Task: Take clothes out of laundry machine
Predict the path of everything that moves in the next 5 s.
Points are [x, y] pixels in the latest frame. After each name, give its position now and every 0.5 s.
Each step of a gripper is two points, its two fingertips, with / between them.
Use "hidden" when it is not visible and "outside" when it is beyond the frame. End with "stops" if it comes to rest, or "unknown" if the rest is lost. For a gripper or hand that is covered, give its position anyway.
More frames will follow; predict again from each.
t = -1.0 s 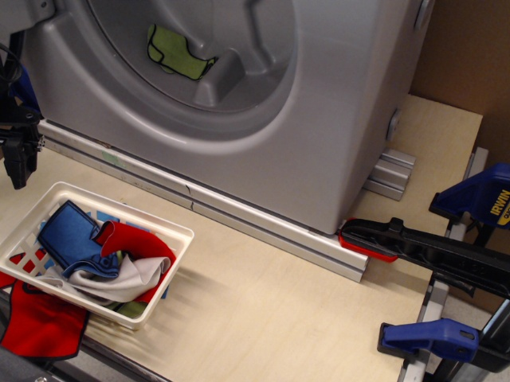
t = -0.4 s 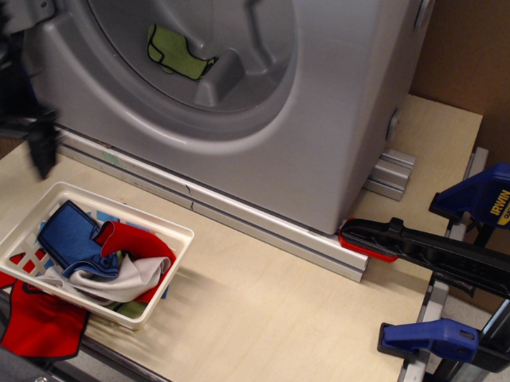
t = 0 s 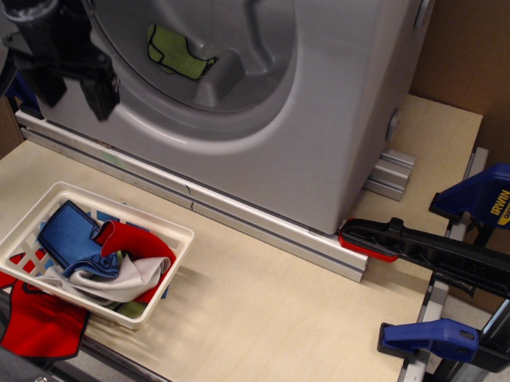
green cloth with black trim: [178, 53] [178, 53] [178, 53] [180, 55] [186, 62] [185, 73] [151, 95] [90, 164] [58, 233] [69, 242] [57, 244]
black robot gripper: [51, 106]/[104, 119] [99, 69]/[145, 86] [153, 32]/[194, 54] [155, 38]/[195, 59] [167, 54]/[195, 74] [169, 73]/[183, 81] [124, 88]/[135, 92] [60, 154]/[71, 159] [27, 225]/[38, 230] [47, 229]/[67, 236] [12, 193]/[68, 205]

